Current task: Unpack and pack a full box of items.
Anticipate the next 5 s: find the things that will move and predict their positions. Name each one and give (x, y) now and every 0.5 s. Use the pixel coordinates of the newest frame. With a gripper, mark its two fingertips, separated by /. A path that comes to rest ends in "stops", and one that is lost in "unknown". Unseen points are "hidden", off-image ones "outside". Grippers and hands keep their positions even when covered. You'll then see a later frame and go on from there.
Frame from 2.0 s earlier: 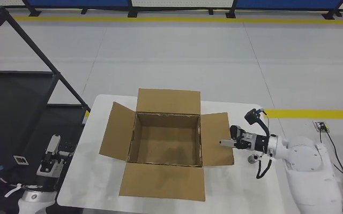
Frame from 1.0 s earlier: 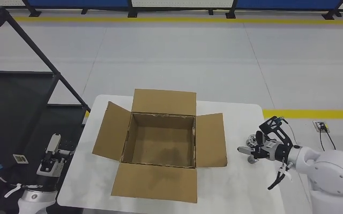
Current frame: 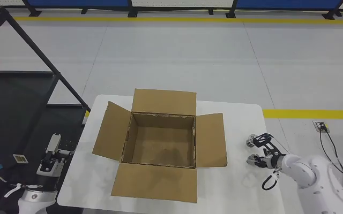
small metal cylinder: (253, 159) (255, 148) (210, 143) (178, 140) (169, 142) (168, 146) hidden hidden hidden (169, 140) (169, 140)
robot's right gripper: (247, 162)/(267, 152) (253, 148)/(257, 145) (216, 136)/(220, 130) (169, 139)/(172, 133) (168, 142)/(171, 138) (163, 150)/(170, 139) (155, 141)/(170, 118) (167, 137)/(179, 114) (167, 137)/(179, 114) (151, 133)/(158, 104) (178, 132)/(199, 99)

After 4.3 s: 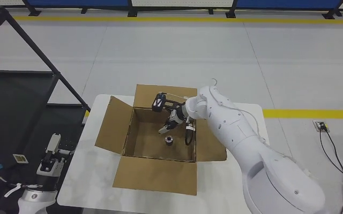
large metal cylinder: hidden hidden hidden (253, 141) (252, 136) (237, 119) (184, 121) (171, 128) (159, 135) (152, 142) (149, 146)
robot's right gripper: (159, 134)/(169, 110) (149, 131)/(160, 98) (231, 125)/(262, 108) (242, 145)/(267, 135) (246, 143)/(264, 138) (239, 113)/(249, 107) (168, 128)/(172, 114) (152, 141)/(156, 130) (148, 140)/(154, 130) (152, 145)/(159, 136) (142, 149)/(157, 125)

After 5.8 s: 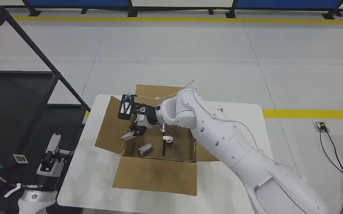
robot's left gripper: (69, 141)/(55, 135) (69, 141)/(60, 133) (101, 132)/(108, 127) (127, 137)/(140, 136) (135, 139)/(149, 138) (135, 141)/(149, 139) (131, 141)/(143, 137) (131, 140)/(142, 135) (115, 132)/(115, 127) (101, 146)/(103, 144) (106, 163)/(113, 157)
robot's right gripper: (123, 141)/(130, 106) (119, 142)/(127, 103) (164, 120)/(174, 91) (220, 121)/(229, 116) (210, 131)/(215, 124) (173, 134)/(178, 124) (162, 132)/(171, 127) (160, 138)/(170, 131) (161, 121)/(169, 112) (163, 117)/(170, 108) (181, 87)/(196, 90)

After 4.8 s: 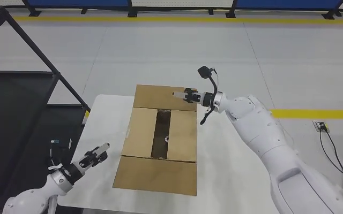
robot's left gripper: (103, 151)/(108, 144) (113, 171)/(121, 168) (113, 171)/(121, 168) (119, 179)/(129, 181) (122, 171)/(121, 171) (122, 155)/(119, 151) (128, 143)/(131, 133) (133, 134)/(141, 124) (135, 133)/(145, 124) (113, 126)/(108, 112) (102, 131)/(93, 113)
robot's right gripper: (173, 94)/(185, 93) (186, 88)/(202, 94) (186, 88)/(202, 94) (184, 93)/(200, 99) (187, 94)/(197, 101) (191, 88)/(196, 96) (178, 93)/(186, 105) (176, 108)/(183, 122) (177, 114)/(183, 128) (177, 119)/(185, 132) (176, 120)/(185, 132)

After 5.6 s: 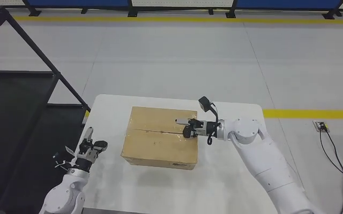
robot's left gripper: (103, 142)/(89, 127) (116, 152)/(107, 134) (110, 141)/(97, 121) (97, 120)/(75, 104) (95, 107)/(69, 92) (113, 100)/(97, 83) (131, 101)/(130, 88) (152, 104)/(161, 93) (170, 110)/(189, 103) (182, 112)/(204, 107) (193, 118)/(218, 117)
robot's right gripper: (176, 120)/(185, 132) (176, 120)/(185, 132) (176, 120)/(185, 132) (176, 120)/(185, 132) (176, 120)/(185, 132) (186, 121)/(192, 132) (196, 126)/(199, 136) (206, 128)/(206, 139) (218, 133)/(215, 144) (224, 133)/(219, 144) (225, 132)/(220, 144)

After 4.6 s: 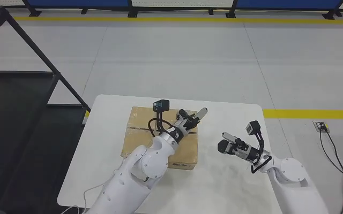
robot's left gripper: (184, 113)/(207, 109) (195, 119)/(220, 119) (200, 119)/(226, 120) (142, 87)/(151, 79) (72, 122)/(65, 107) (73, 126)/(62, 111) (82, 130)/(73, 116) (85, 136)/(75, 123) (85, 140)/(75, 127) (90, 138)/(81, 124) (99, 133)/(94, 119)
robot's right gripper: (224, 133)/(219, 144) (225, 132)/(220, 144) (243, 132)/(232, 142) (234, 132)/(223, 137) (178, 125)/(187, 132) (163, 125)/(176, 133) (146, 124)/(162, 134) (129, 118)/(145, 131) (114, 120)/(132, 134) (115, 123)/(135, 134) (133, 122)/(151, 131)

